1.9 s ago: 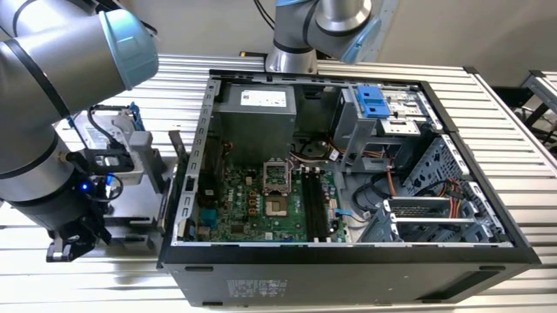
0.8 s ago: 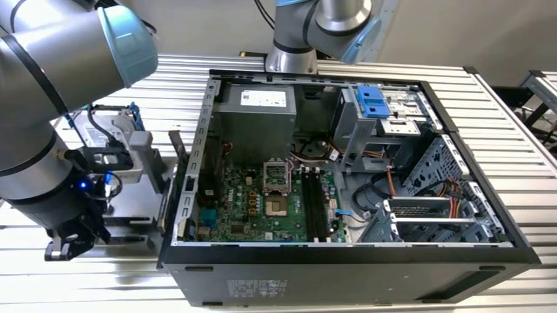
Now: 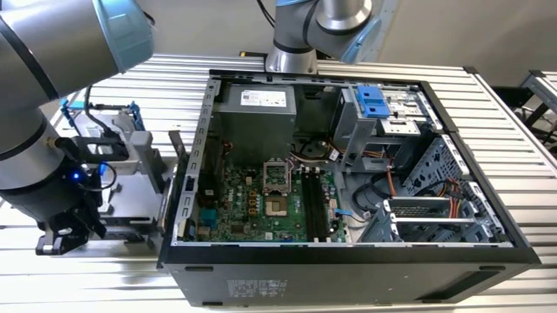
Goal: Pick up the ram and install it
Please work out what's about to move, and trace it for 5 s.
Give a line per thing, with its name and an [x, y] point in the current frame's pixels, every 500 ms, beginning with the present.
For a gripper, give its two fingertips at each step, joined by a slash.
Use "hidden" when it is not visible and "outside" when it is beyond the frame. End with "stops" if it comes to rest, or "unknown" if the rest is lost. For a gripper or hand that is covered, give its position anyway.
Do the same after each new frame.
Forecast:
RAM stick: [92, 235] [90, 232] [84, 227] [80, 223] [79, 221] [77, 220] [73, 215] [67, 208] [59, 199] [51, 189] [40, 178]
gripper: [97, 235]/[97, 235] [95, 232]/[95, 232] [88, 225]/[88, 225] [83, 219]/[83, 219] [83, 218]/[83, 218] [82, 218]/[82, 218] [79, 214]/[79, 214] [72, 206]/[72, 206] [63, 196]/[63, 196] [54, 186]/[54, 186] [44, 174]/[44, 174]

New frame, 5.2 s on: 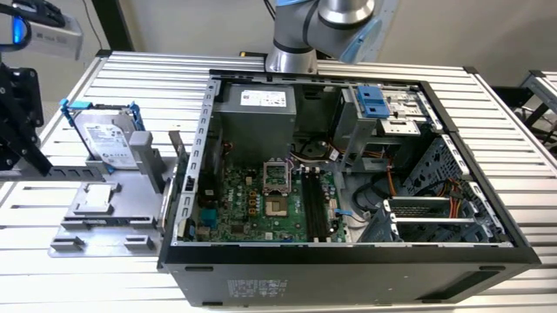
RAM stick: [36, 174] [28, 166] [26, 162] [32, 162] [49, 162] [68, 162] [88, 162] [104, 162] [117, 162] [129, 162] [140, 162]
gripper: [39, 169]/[39, 169] [29, 158]/[29, 158] [29, 158]/[29, 158] [38, 158]/[38, 158] [58, 158]/[58, 158] [77, 158]/[77, 158] [95, 158]/[95, 158] [111, 158]/[111, 158] [124, 158]/[124, 158] [136, 158]/[136, 158] [148, 158]/[148, 158]

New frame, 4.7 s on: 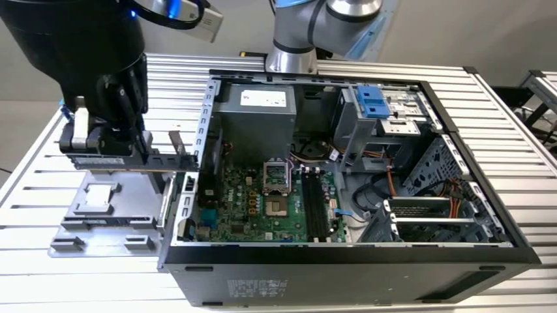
RAM stick: [134, 162] [145, 162] [155, 162] [166, 162] [176, 162] [186, 162] [195, 161] [204, 161] [214, 161] [223, 161] [234, 161]
gripper: [141, 158]/[141, 158] [152, 158]/[152, 158] [163, 158]/[163, 158] [174, 158]/[174, 158] [184, 158]/[184, 158] [195, 158]/[195, 158] [204, 158]/[204, 158] [213, 158]/[213, 158] [223, 158]/[223, 158] [233, 158]/[233, 158] [243, 158]/[243, 158]

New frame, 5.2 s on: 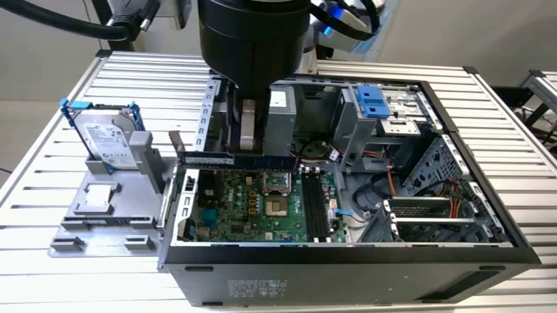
RAM stick: [238, 161] [248, 161] [257, 161] [262, 161] [266, 161] [275, 161] [288, 161] [303, 161] [318, 161] [332, 162] [342, 162]
gripper: [246, 158]/[246, 158] [256, 158]/[256, 158] [263, 158]/[263, 158] [269, 158]/[269, 158] [270, 158]/[270, 158] [282, 158]/[282, 158] [296, 158]/[296, 158] [312, 158]/[312, 158] [326, 158]/[326, 158] [338, 158]/[338, 158] [349, 158]/[349, 158]

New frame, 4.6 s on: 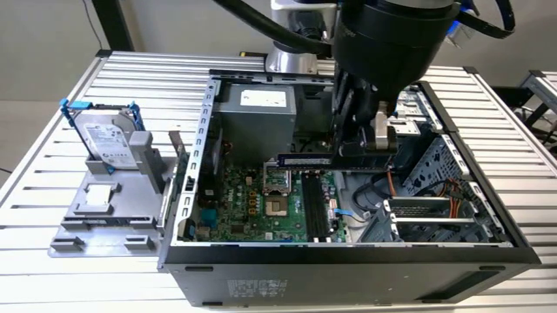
RAM stick: [335, 162] [343, 162] [350, 161] [349, 157] [347, 147] [345, 138] [347, 135] [349, 133] [352, 131] stops
gripper: [341, 158]/[341, 158] [351, 158]/[351, 158] [354, 158]/[354, 158] [353, 154]/[353, 154] [349, 142]/[349, 142] [348, 132]/[348, 132] [350, 125]/[350, 125] [355, 125]/[355, 125] stops

